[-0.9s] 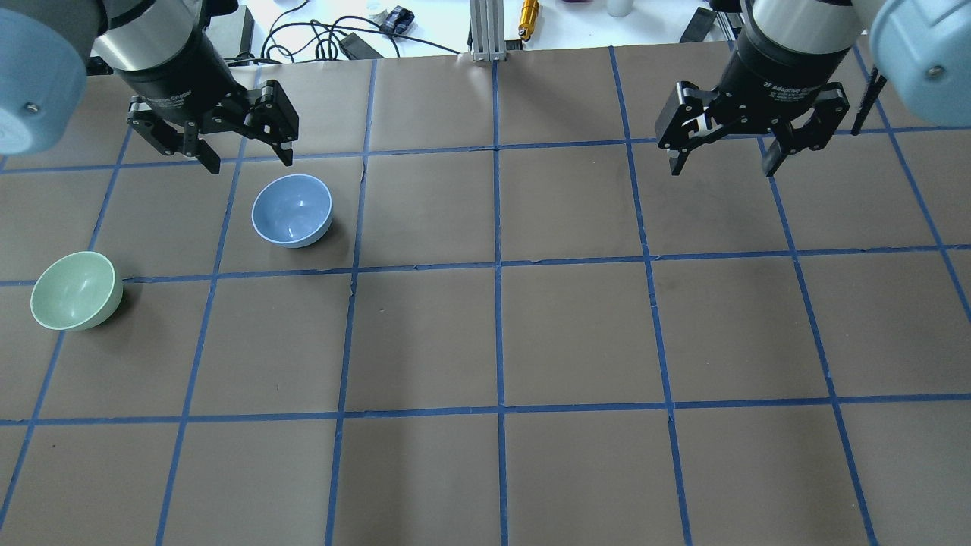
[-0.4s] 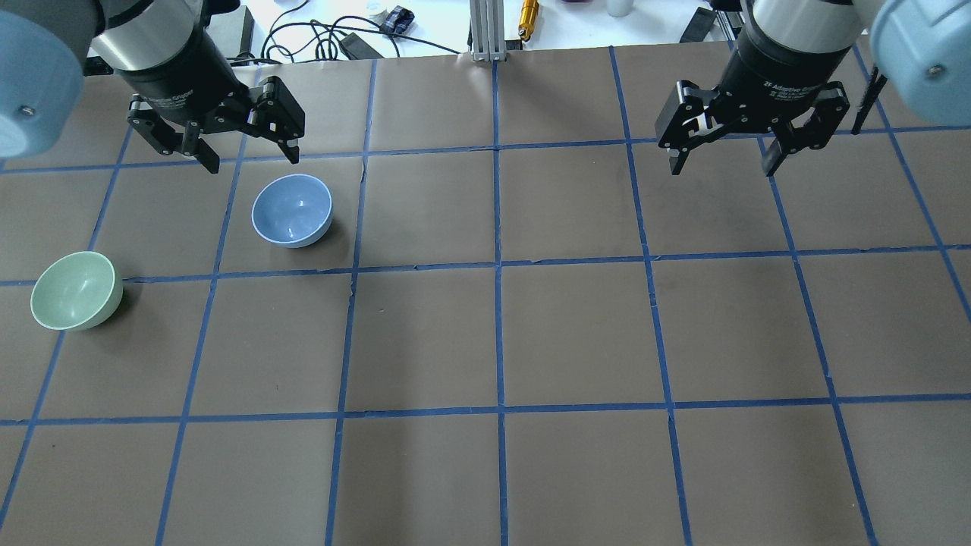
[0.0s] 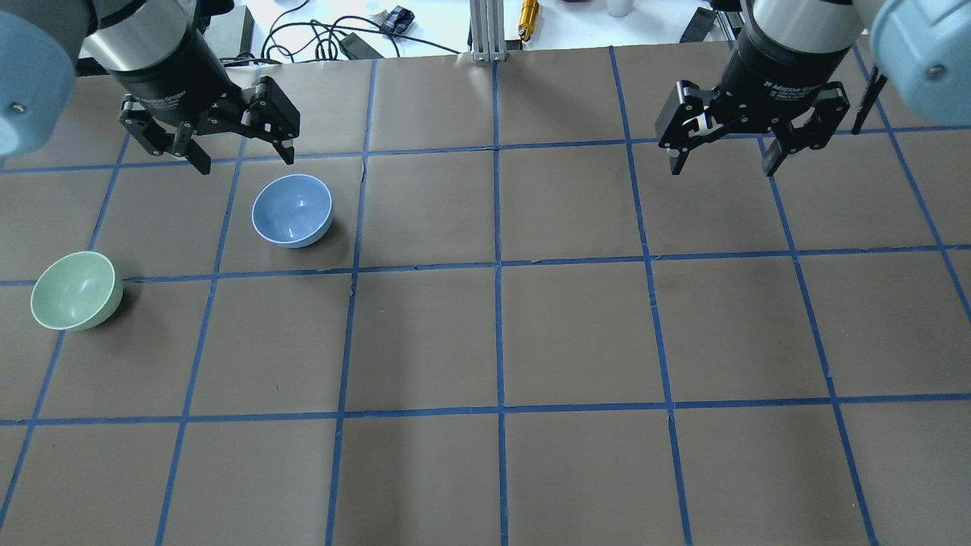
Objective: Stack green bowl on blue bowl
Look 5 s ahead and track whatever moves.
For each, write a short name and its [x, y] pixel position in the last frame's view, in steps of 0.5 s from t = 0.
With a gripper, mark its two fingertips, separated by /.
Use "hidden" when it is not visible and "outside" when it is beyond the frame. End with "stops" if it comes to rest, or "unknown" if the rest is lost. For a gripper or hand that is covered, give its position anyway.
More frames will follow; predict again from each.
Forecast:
green bowl: [77, 291] [77, 291] [77, 291] [77, 291] [77, 291] [77, 291] [74, 292] [90, 262] [113, 223] [197, 185] [247, 184]
robot's left gripper: [207, 171]/[283, 162] [126, 184]/[198, 173] [27, 229]/[88, 221] outside/[25, 253] outside/[47, 270] [16, 285]/[61, 286] [33, 294]/[50, 295] [35, 290]/[37, 290] [67, 226]/[69, 226] [159, 184]/[162, 184] [208, 187]/[210, 187]

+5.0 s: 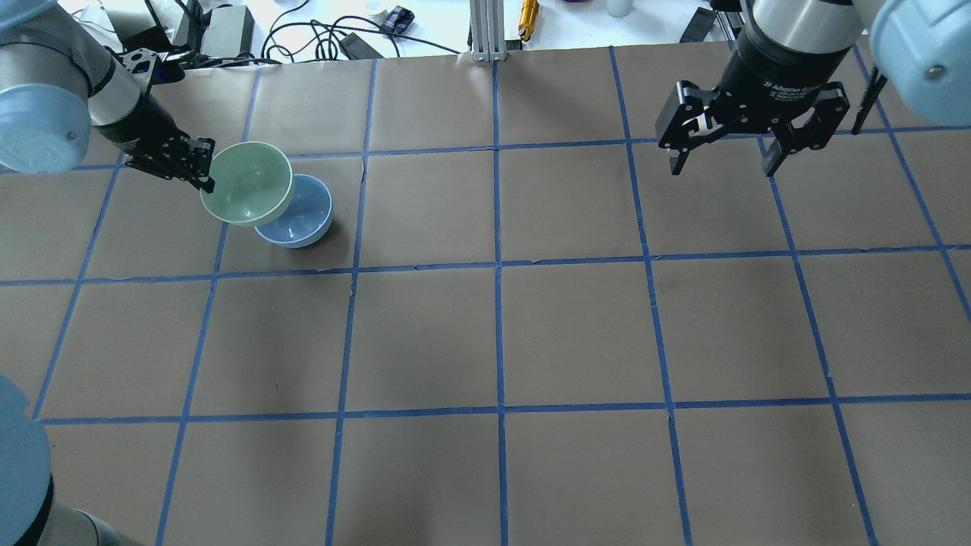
green bowl: [247, 184] [260, 182] [273, 181] [283, 189] [287, 197] stops
robot's left gripper: [208, 187]/[210, 187] [230, 185]/[232, 184] [244, 188]/[246, 188] [251, 194]/[253, 194] [253, 203]/[255, 203] [249, 202]/[257, 201] [231, 186]/[264, 183] [248, 164]/[297, 161] [234, 171]/[307, 167] [217, 169]/[297, 166] [213, 166]/[294, 162]

